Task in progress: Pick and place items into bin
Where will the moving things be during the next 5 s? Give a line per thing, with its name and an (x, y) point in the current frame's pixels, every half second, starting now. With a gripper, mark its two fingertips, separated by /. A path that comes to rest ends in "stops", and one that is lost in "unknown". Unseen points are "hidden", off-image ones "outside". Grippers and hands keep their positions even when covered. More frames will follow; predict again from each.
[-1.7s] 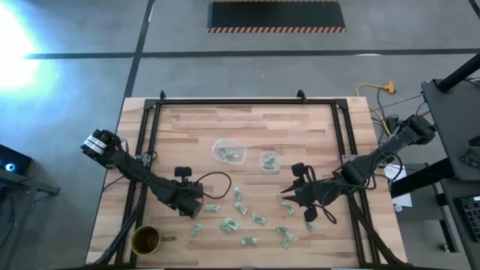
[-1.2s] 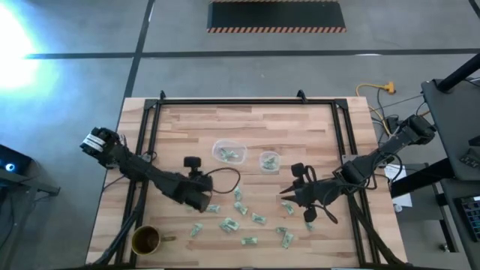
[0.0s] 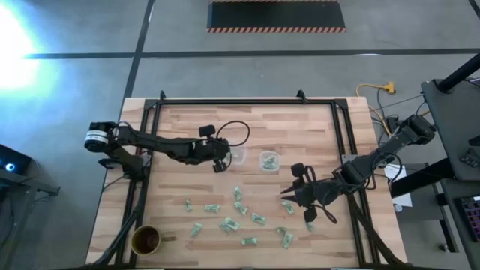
green wrapped candy: (288, 208) (288, 208) (288, 208) (288, 208) (288, 208) (288, 208) (288, 208) (286, 201) (280, 185) (273, 169) (269, 159)
robot's left gripper: (225, 144)/(225, 145) (228, 153)/(229, 158) (227, 178)/(227, 184) stops
robot's right gripper: (282, 197)/(281, 194) (282, 197)/(281, 194) (283, 200)/(282, 197) (294, 206)/(293, 203) (292, 206)/(291, 202) (291, 208)/(289, 198) (288, 209)/(286, 199) (290, 206)/(289, 203) (286, 205)/(286, 205) (270, 176)/(270, 176) (272, 155)/(272, 155)

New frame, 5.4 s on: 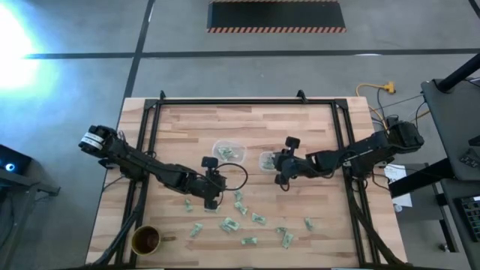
green wrapped candy: (238, 194) (238, 194) (238, 194) (238, 194) (238, 194) (238, 194) (238, 193) (235, 178) hidden hidden (232, 153)
robot's left gripper: (226, 179)/(226, 185) (226, 181)/(226, 187) (231, 191)/(230, 197) (236, 190)/(235, 195) (237, 188)/(236, 193) (238, 190)/(237, 193) (238, 189)/(238, 189) (235, 172)/(235, 172) (230, 144)/(230, 144) (228, 142)/(229, 144) (229, 153)/(231, 158)
robot's right gripper: (273, 157)/(273, 154) (274, 159)/(275, 153) (282, 175)/(282, 170) (283, 179)/(283, 175) (283, 179)/(284, 175) (284, 178)/(284, 175) (284, 178)/(284, 175) (284, 178)/(284, 175) (284, 178)/(284, 175) (284, 178)/(284, 175) (287, 191)/(286, 189)

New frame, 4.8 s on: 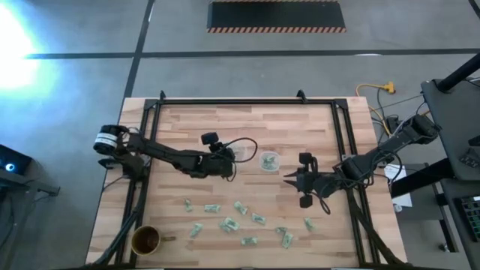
green wrapped candy: (259, 219) (259, 219) (259, 219) (259, 219) (259, 219) (259, 219) (259, 220) (260, 219) (264, 206) (268, 180) (269, 159)
robot's left gripper: (228, 144)/(230, 149) (227, 171)/(228, 177) stops
robot's right gripper: (284, 180)/(284, 178) (291, 201)/(290, 199) (284, 215)/(283, 213) (267, 222)/(266, 220) (264, 222)/(261, 214) (263, 221)/(260, 212) (264, 220)/(262, 215) (264, 217)/(264, 217) (266, 207)/(266, 207) (271, 170)/(271, 170) (272, 159)/(272, 159)

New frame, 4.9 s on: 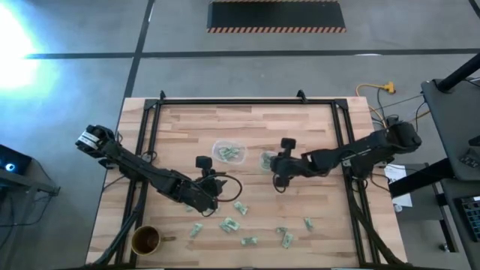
robot's left gripper: (225, 173)/(226, 179) (225, 173)/(226, 179) (221, 190)/(221, 196) (214, 200)/(214, 206) (216, 203)/(216, 210) (215, 205)/(215, 211) (216, 207)/(216, 207) (223, 184)/(223, 185) (229, 157)/(229, 157) (229, 150)/(229, 150) (228, 149)/(230, 154)
robot's right gripper: (272, 159)/(272, 159) (273, 158)/(273, 156) (275, 167)/(275, 161) (281, 182)/(281, 176) (281, 183)/(281, 178) (281, 183)/(281, 179) (281, 183)/(281, 179) (281, 183)/(281, 179) (281, 182)/(281, 179) (282, 183)/(281, 179) (284, 188)/(283, 185)

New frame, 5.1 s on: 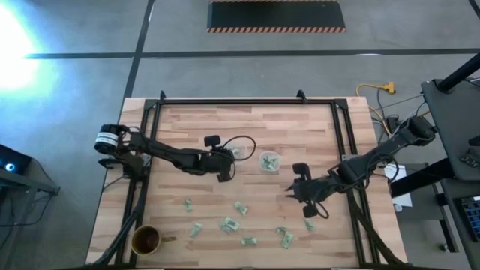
green wrapped candy: (281, 230) (281, 230) (281, 230) (281, 230) (281, 229) (280, 227) (276, 214) (271, 179) (270, 160) stops
robot's left gripper: (229, 151)/(231, 156) (231, 160)/(232, 165) (231, 168)/(232, 174) stops
robot's right gripper: (286, 195)/(285, 192) (290, 215)/(288, 210) (285, 229)/(282, 225) (281, 230)/(279, 227) (280, 229)/(278, 226) (279, 227)/(279, 227) (274, 214)/(274, 214) (269, 173)/(269, 173) (270, 159)/(270, 159) stops

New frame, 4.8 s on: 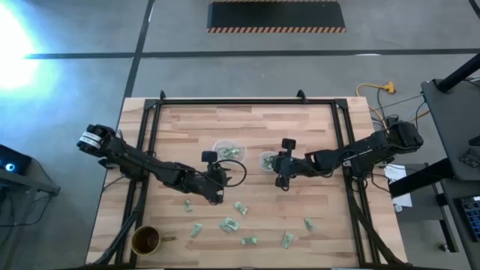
robot's left gripper: (230, 169)/(231, 175) (219, 181)/(219, 187) (193, 197)/(194, 203) (187, 199)/(188, 205) (185, 198)/(186, 204) (186, 199)/(187, 205) (186, 200)/(187, 206) (186, 204)/(186, 205) (186, 204)/(186, 204) (188, 200)/(188, 200) (197, 190)/(197, 190)

